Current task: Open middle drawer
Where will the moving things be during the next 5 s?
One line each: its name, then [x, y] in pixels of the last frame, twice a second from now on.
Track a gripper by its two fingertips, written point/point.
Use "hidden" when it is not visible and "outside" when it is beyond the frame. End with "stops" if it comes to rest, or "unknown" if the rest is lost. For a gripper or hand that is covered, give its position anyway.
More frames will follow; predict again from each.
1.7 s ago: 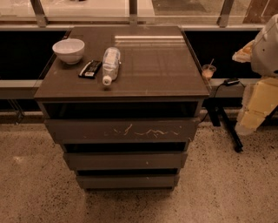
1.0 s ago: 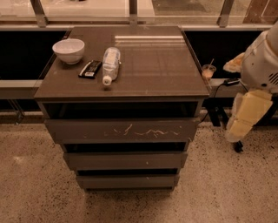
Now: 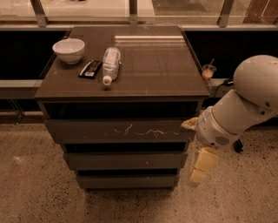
robot gripper: [182, 125]/[193, 185] [177, 126]/[186, 185] [171, 134]/[179, 191] [165, 147]/[173, 199] [159, 159]/[166, 208] [161, 156]/[180, 205] [162, 156]/[184, 205] [173, 154]/[184, 201] [176, 149]/[180, 193] [174, 144]/[174, 183] [170, 145]/[169, 175]

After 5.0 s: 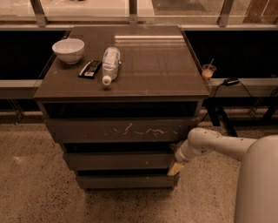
grey drawer: [125, 158] [125, 158] [125, 160] [125, 163] [125, 164] [125, 165] [125, 166] [124, 170] stops
robot gripper: [170, 145]/[169, 175] [169, 148]/[167, 166] [166, 152]/[166, 169] [164, 156]/[165, 177] [163, 154]/[165, 186] [162, 154]/[165, 192] [158, 166]/[161, 193] [156, 177]/[159, 190] [155, 178]/[158, 194] [153, 174]/[160, 198] [154, 166]/[168, 206]

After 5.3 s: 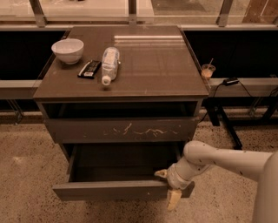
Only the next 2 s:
grey drawer: [124, 172] [124, 173] [124, 178] stops
robot gripper: [155, 174]/[169, 210] [157, 181]/[164, 203] [161, 191]/[163, 202] [163, 187]/[170, 204] [168, 172]/[184, 210]

